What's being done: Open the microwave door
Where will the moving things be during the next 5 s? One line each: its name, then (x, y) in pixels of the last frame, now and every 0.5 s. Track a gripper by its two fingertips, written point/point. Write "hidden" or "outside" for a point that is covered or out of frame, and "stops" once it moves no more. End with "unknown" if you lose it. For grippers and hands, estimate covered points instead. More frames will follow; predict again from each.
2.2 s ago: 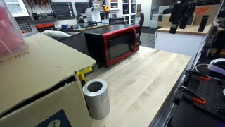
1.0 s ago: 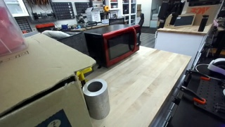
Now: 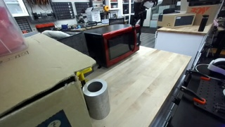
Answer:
red microwave door: (121, 45) (121, 45) (121, 45) (121, 45) (121, 45) (122, 45) (124, 47) (127, 48) stops
gripper: (141, 26)/(134, 30) (140, 29)/(134, 34) (140, 30)/(135, 35) (136, 34)/(133, 37) (135, 34)/(134, 36) (136, 34)/(134, 36) (143, 36)/(141, 38) (153, 37)/(149, 41) (158, 23)/(154, 27) (159, 16)/(153, 19) (149, 23)/(140, 25)

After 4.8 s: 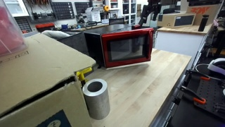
red microwave door: (128, 48) (127, 48) (127, 49) (128, 53) (128, 56) (127, 59) (125, 60) stops
gripper: (153, 21)/(145, 23) (144, 24)/(135, 26) (141, 31)/(131, 33) (141, 34)/(131, 36) (137, 36)/(128, 38) (134, 42)/(127, 44) (132, 40)/(127, 43) (133, 38)/(130, 42) (146, 32)/(143, 37) (156, 23)/(151, 27) (155, 15)/(150, 18)

